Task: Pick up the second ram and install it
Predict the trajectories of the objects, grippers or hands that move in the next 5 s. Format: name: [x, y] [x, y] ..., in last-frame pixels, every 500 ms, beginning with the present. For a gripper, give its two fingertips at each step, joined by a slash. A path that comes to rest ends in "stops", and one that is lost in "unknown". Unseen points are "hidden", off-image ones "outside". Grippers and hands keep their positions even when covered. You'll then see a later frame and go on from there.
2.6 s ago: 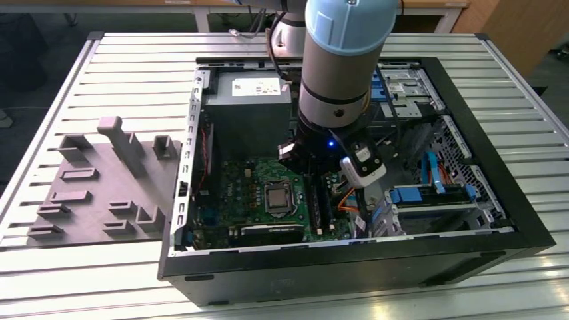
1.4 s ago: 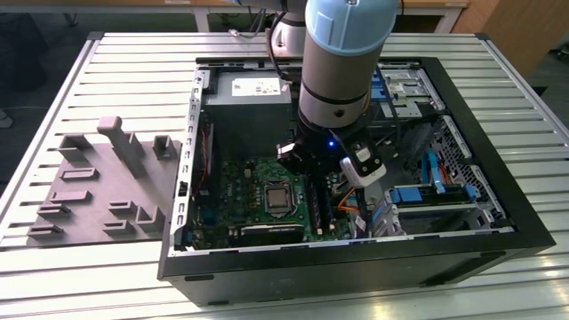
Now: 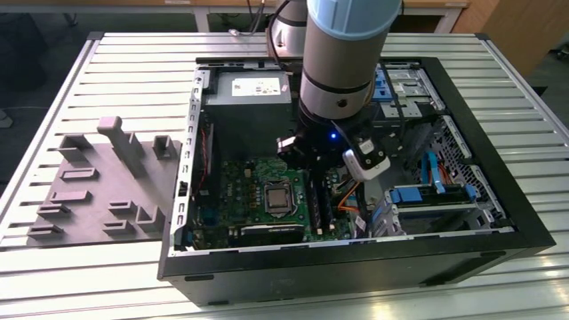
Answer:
gripper: [321, 180]/[312, 180] [321, 178]/[312, 179] [318, 179]/[308, 180] [314, 180]/[304, 181] [314, 180]/[304, 181] [313, 180]/[304, 181] stops

